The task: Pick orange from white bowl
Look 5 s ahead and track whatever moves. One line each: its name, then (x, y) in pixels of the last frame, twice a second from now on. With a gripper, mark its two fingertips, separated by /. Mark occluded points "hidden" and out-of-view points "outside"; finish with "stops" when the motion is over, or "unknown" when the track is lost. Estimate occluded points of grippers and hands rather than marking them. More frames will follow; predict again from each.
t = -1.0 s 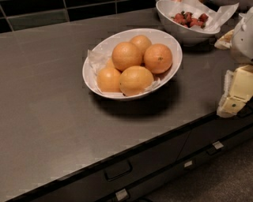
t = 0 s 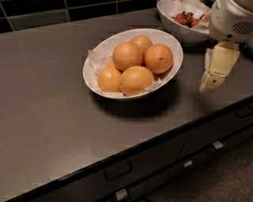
robot gripper: (205, 91)/(198, 26) (198, 78)/(192, 15) (192, 71)/(185, 11) (185, 68)/(177, 15) (176, 66)/(168, 22) (172, 65)/(163, 25) (167, 67)/(157, 27) (164, 68)/(155, 31) (164, 70)/(156, 36) (165, 71)/(157, 39) (164, 71)/(156, 42)

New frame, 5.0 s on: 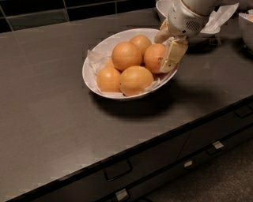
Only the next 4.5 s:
reddish orange: (158, 58) (158, 58) (158, 58) (158, 58) (158, 58) (158, 58) (157, 58) (156, 57) (156, 54) (156, 49)
robot gripper: (164, 71)/(156, 42) (163, 72)/(155, 44) (162, 73)/(155, 45) (161, 74)/(155, 47) (161, 74)/(155, 48) (160, 75)/(155, 49) (160, 74)/(155, 48) (159, 73)/(154, 46) (159, 71)/(154, 42) (160, 67)/(154, 37)

